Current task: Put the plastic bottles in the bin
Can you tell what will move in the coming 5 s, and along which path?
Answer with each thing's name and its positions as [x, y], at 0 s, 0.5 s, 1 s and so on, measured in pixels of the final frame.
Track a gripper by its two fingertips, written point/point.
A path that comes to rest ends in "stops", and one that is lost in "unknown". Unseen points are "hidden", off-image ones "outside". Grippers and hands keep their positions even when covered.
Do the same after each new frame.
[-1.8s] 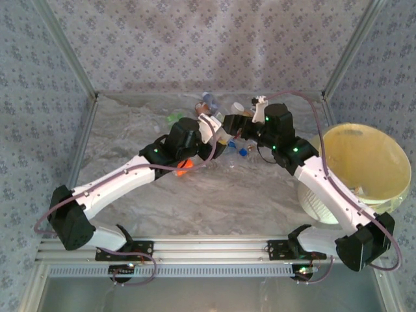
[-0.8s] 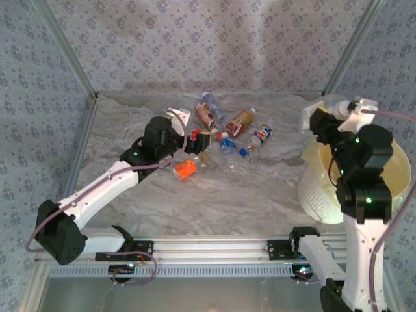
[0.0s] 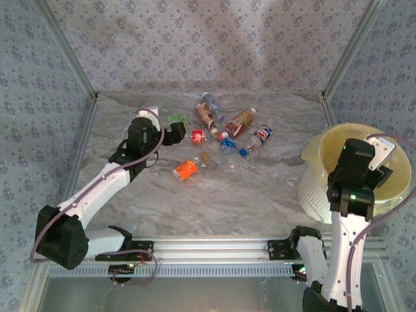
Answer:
orange label bottle: [192, 166] [192, 166] [192, 166] [192, 166] [192, 166] [195, 163] [196, 162] [198, 158] [200, 141] [203, 131] [207, 131]
robot's left gripper: [160, 126]/[181, 124] [153, 132]/[174, 127] [151, 145]/[171, 140] [164, 155]/[185, 154] [175, 163]/[194, 171] [179, 169]/[194, 179] [180, 170]/[190, 177] [185, 170]/[195, 176] [191, 151]/[201, 154] [200, 143]/[206, 147] [205, 144]/[210, 148]
robot's right gripper: [367, 158]/[384, 168] [366, 158]/[390, 173] [357, 139]/[387, 159] [300, 118]/[328, 123] [232, 127]/[255, 118] [238, 123]/[265, 118] [245, 125]/[271, 123] [234, 136]/[259, 136] [217, 137]/[235, 141] [203, 125]/[212, 129] [199, 123]/[206, 125]

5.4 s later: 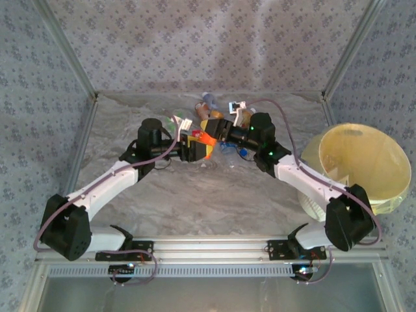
orange label bottle: [209, 133] [257, 124] [328, 132] [349, 142] hidden hidden hidden hidden [349, 184] stops
robot's left gripper: [204, 143]/[212, 148] [191, 138]/[202, 143] [178, 134]/[194, 136] [166, 135]/[184, 133] [151, 140]/[170, 133] [144, 145]/[162, 135] [149, 149]/[164, 135] [161, 150]/[170, 132] [168, 143]/[174, 125] [171, 145]/[175, 128] [172, 143]/[175, 131]
robot's right gripper: [202, 123]/[208, 125] [250, 110]/[262, 110] [324, 115]/[342, 120] [359, 132]/[377, 142] [355, 146]/[383, 166] [344, 138]/[373, 156] [298, 126]/[326, 129] [232, 142]/[255, 128] [215, 154]/[235, 135] [219, 150]/[240, 132] [219, 151]/[240, 132]

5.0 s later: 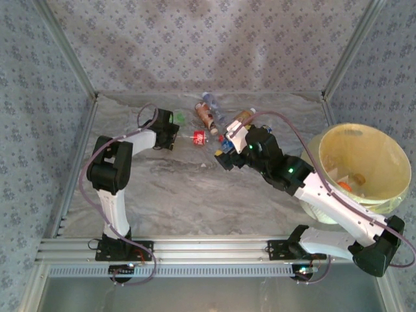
red label cola bottle: [194, 136] [186, 122] [207, 129] [220, 139] [224, 140] [247, 136] [312, 122] [376, 123] [387, 155] [383, 178] [380, 182]
robot's left gripper: [172, 143]/[175, 131] [162, 116]/[170, 107] [196, 104]/[207, 107] [212, 110]/[221, 115] [214, 110]/[223, 115] [200, 103]/[217, 109] [160, 115]/[182, 111] [149, 120]/[170, 112] [155, 123]/[176, 116] [153, 123]/[174, 115] [150, 125]/[171, 115]
robot's right gripper: [219, 151]/[240, 132] [217, 149]/[238, 134] [211, 141]/[229, 131] [204, 137]/[220, 129] [206, 136]/[216, 132] [228, 131]/[240, 128] [300, 109]/[318, 110] [369, 111]/[390, 120] [389, 140]/[407, 150] [388, 148]/outside [377, 137]/[411, 157]

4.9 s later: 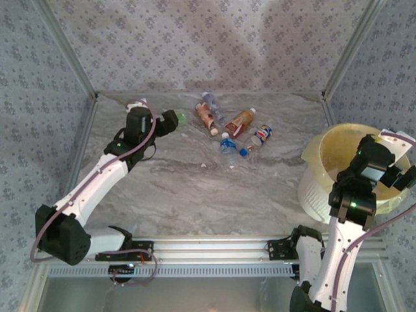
blue label water bottle with white cap: [229, 151] [229, 151] [229, 151] [229, 151] [229, 151] [226, 151] [224, 143] [252, 127] [319, 122] [348, 142] hidden
robot's left gripper: [151, 124]/[171, 115] [147, 130]/[167, 118] [144, 134]/[165, 123] [142, 136]/[162, 125] [142, 140]/[162, 129] [143, 141]/[163, 131] [147, 143]/[166, 132] stops
robot's right gripper: [385, 142]/outside [304, 114]/[335, 119] [241, 134]/[267, 130] [221, 149]/[240, 146] [219, 151]/[235, 149] [218, 154]/[230, 152] [219, 146]/[232, 142] [245, 127]/[261, 122] [310, 119]/[328, 121] [343, 138]/[360, 147] [327, 137]/[354, 153]

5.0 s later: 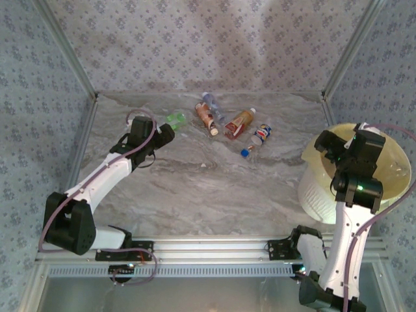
green label bottle: [173, 122] [173, 122] [173, 122] [173, 122] [173, 122] [174, 122] [175, 124] [190, 131] [201, 137] [203, 138] [207, 137]
robot's left gripper: [149, 143]/[168, 132] [148, 143]/[166, 131] [143, 138]/[161, 128] [150, 114]/[169, 117] [159, 117]/[172, 128] [167, 118]/[175, 127] [165, 126]/[173, 133] [183, 131]/[193, 138] [190, 138]/[200, 146] [195, 140]/[205, 149] [193, 133]/[211, 149]
robot's right gripper: [327, 137]/[354, 153] [311, 127]/[339, 136] [263, 125]/[289, 119] [241, 130]/[268, 119] [240, 132]/[267, 120] [244, 133]/[271, 122] [244, 133]/[271, 123] [231, 132]/[255, 132] [207, 133]/[224, 135] [200, 129]/[213, 132] [205, 126]/[214, 128]

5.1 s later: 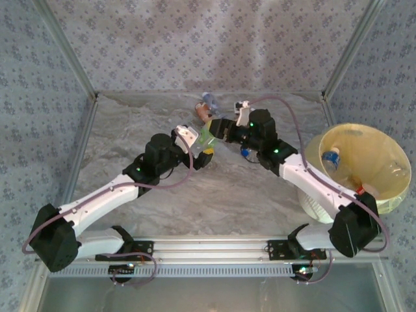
green label bottle: [207, 136] [255, 134] [303, 131] [361, 132] hidden hidden hidden hidden hidden hidden hidden
robot's left gripper: [193, 132]/[211, 149] [188, 126]/[208, 142] [184, 121]/[206, 134] [179, 121]/[202, 131] [179, 120]/[202, 129] [174, 120]/[197, 128] [165, 121]/[189, 124] [150, 128]/[173, 125] [137, 135]/[160, 130] [133, 138]/[156, 132] [132, 140]/[155, 134]
robot's right gripper: [209, 124]/[218, 125] [244, 118]/[256, 119] [291, 114]/[308, 113] [355, 119]/[379, 123] [365, 144]/[387, 149] [354, 151]/[390, 161] [318, 126]/[353, 134] [239, 110]/[266, 109] [248, 111]/[269, 120] [258, 123]/[275, 134] [261, 126]/[273, 135]

